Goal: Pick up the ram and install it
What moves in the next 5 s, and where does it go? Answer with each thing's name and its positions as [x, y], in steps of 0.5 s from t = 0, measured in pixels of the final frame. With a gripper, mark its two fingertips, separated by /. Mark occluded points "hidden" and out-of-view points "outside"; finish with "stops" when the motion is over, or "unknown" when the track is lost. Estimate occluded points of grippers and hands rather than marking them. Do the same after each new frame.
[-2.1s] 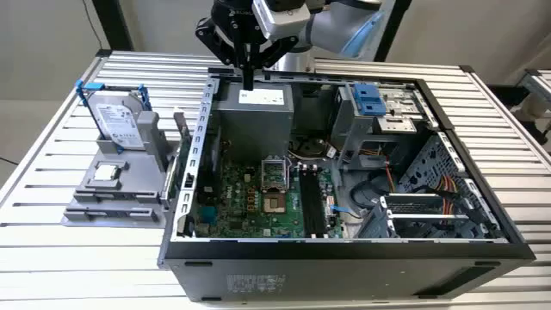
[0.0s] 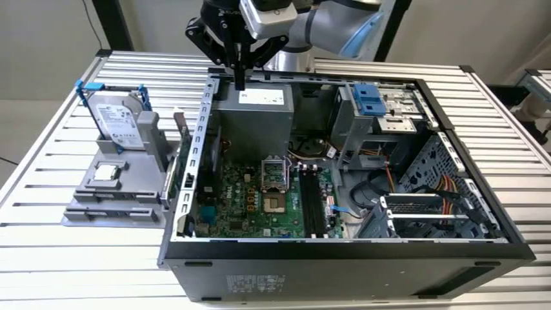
gripper: [243, 86]/[243, 86] [238, 86]/[238, 86] [232, 86]/[232, 86] [226, 86]/[226, 86] [220, 86]/[220, 86] [215, 85]/[215, 85] [210, 85]/[210, 85] [205, 85]/[205, 85] [200, 85]/[200, 85] [195, 85]/[195, 85] [190, 85]/[190, 85]

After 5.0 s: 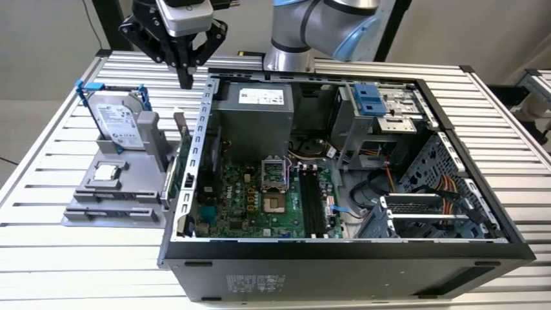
gripper: [190, 85]/[190, 85] [184, 85]/[184, 85] [177, 84]/[177, 84] [171, 84]/[171, 84] [164, 84]/[164, 84] [156, 84]/[156, 84] [149, 83]/[149, 83] [142, 83]/[142, 83] [136, 83]/[136, 83] [129, 83]/[129, 83] [123, 83]/[123, 83]

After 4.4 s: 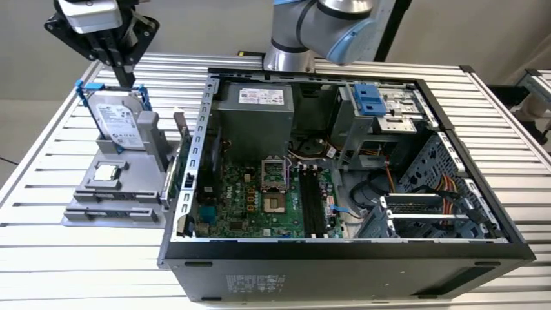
gripper: [131, 83]/[131, 83] [124, 83]/[124, 83] [117, 83]/[117, 83] [111, 82]/[111, 82] [104, 82]/[104, 82] [100, 82]/[100, 82] [99, 82]/[99, 82] [98, 86]/[98, 86] [94, 90]/[94, 90] [91, 95]/[91, 95] [87, 99]/[87, 99]

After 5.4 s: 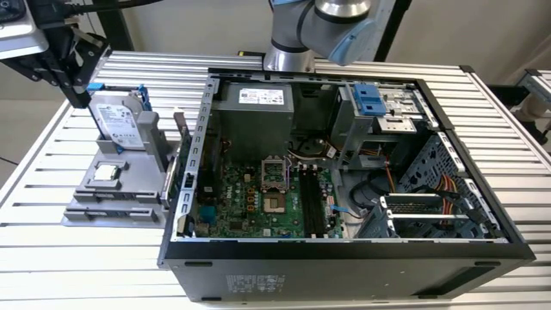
gripper: [84, 102]/[84, 102] [80, 107]/[80, 107] [76, 113]/[76, 113] [73, 117]/[73, 117] [71, 119]/[71, 119] [70, 120]/[70, 120] [70, 120]/[70, 120] [70, 120]/[70, 120] [101, 114]/[27, 110] stops

